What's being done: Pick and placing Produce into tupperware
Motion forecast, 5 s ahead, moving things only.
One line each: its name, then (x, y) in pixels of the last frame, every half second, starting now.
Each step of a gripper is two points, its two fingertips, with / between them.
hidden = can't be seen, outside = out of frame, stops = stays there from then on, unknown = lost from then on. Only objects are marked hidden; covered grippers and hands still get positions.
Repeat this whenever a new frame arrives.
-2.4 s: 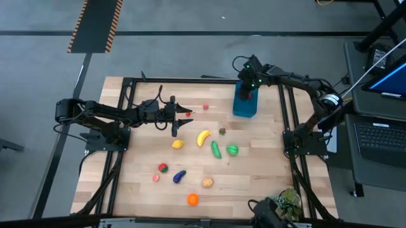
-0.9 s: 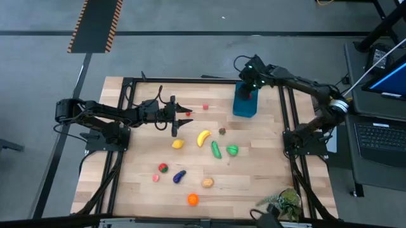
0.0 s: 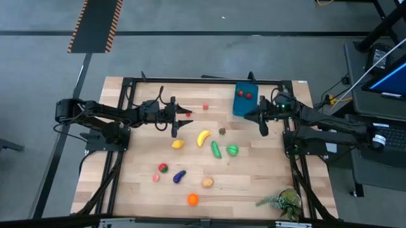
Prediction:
robot's left gripper: (193, 113)/(193, 121) (193, 113)/(193, 121) (192, 114)/(193, 122) (192, 114)/(193, 121) (192, 114)/(193, 121) (190, 114)/(191, 122) (185, 116)/(186, 124) (185, 113)/(186, 121) (182, 115)/(182, 123) stops
robot's right gripper: (244, 117)/(244, 115) (243, 116)/(243, 114) (243, 116)/(243, 114) (243, 115)/(243, 112) (243, 124)/(242, 114) (243, 125)/(242, 114) (242, 121)/(243, 110) (240, 128)/(240, 115) (239, 135)/(239, 121) (238, 142)/(238, 128) (235, 151)/(235, 138)

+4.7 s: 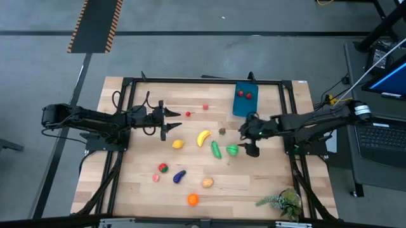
green round toy watermelon: (232, 149) (232, 149) (232, 149) (232, 149) (232, 149) (232, 149) hidden hidden hidden (242, 130) (252, 125)
robot's right gripper: (238, 146)/(239, 132) (234, 154)/(234, 141) (233, 158)/(234, 145) (230, 160)/(232, 147) (230, 159)/(232, 147) (229, 159)/(230, 146) (229, 156)/(231, 146) (229, 154)/(231, 146) (231, 151)/(233, 143) (240, 133)/(243, 125) (246, 129)/(249, 121)

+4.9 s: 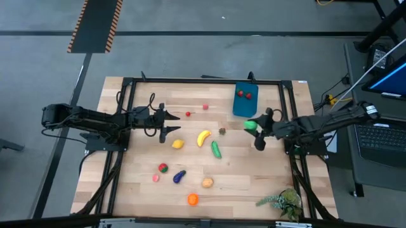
green round toy watermelon: (251, 125) (255, 124) (260, 122) (264, 117) (265, 110) (260, 106) (253, 100) (247, 95) (244, 94) (245, 96) (244, 98)
robot's right gripper: (245, 130)/(248, 121) (252, 133)/(253, 124) (256, 132)/(256, 123) (258, 117)/(261, 109) (258, 113)/(262, 106) (253, 110)/(258, 102) (247, 103)/(251, 96) (243, 99)/(246, 93) (243, 101)/(247, 95) (240, 102)/(244, 96) (240, 102)/(245, 95)

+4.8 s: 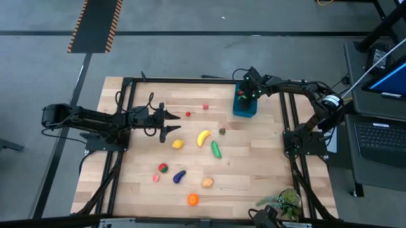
robot's left gripper: (181, 119)/(181, 126) (181, 119)/(181, 126) (181, 119)/(181, 126) (181, 119)/(182, 126) (181, 118)/(182, 125) (182, 126)/(182, 134) (183, 122)/(184, 128) (187, 114)/(188, 120) stops
robot's right gripper: (240, 102)/(245, 95) (241, 98)/(247, 91) (244, 99)/(250, 91) (246, 122)/(246, 112) (242, 128)/(242, 118) (241, 134)/(239, 126) (237, 132)/(236, 125) (235, 128)/(234, 121) stops

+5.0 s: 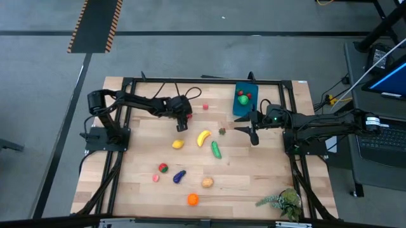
red cherry with stem: (189, 116) (190, 116) (190, 116) (190, 115) (190, 115) (190, 115) (190, 115) (190, 111) (190, 107) (189, 105) (186, 108)
robot's left gripper: (187, 114)/(188, 118) (188, 114)/(189, 118) (189, 113)/(190, 118) (191, 112)/(192, 117) (191, 113)/(192, 117) (191, 114)/(192, 118) (191, 114)/(192, 118) (191, 114)/(192, 117) (193, 111)/(193, 114) (187, 100)/(188, 103) (188, 107)/(189, 110)

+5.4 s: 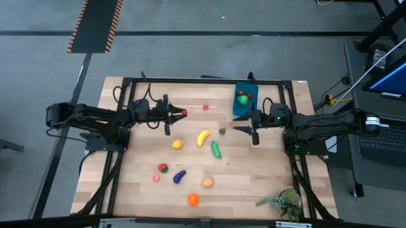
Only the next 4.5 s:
red cherry with stem: (184, 113) (190, 115) (207, 118) (212, 119) (212, 120) (212, 120) (212, 121) (218, 120) (224, 119) (228, 118)
robot's left gripper: (187, 111)/(187, 115) (193, 114)/(194, 118) (210, 117)/(210, 121) (215, 119)/(215, 123) (215, 120)/(215, 123) (215, 120)/(215, 124) (215, 119)/(215, 124) (215, 119)/(214, 125) (209, 117)/(208, 124) (195, 116)/(195, 124)
robot's right gripper: (233, 128)/(233, 121) (228, 125)/(228, 118) (223, 125)/(223, 117) (218, 123)/(218, 116) (217, 122)/(216, 115) (217, 120)/(216, 119) (217, 121)/(217, 121) (217, 122)/(217, 122) (223, 123)/(223, 123) (236, 116)/(236, 116)

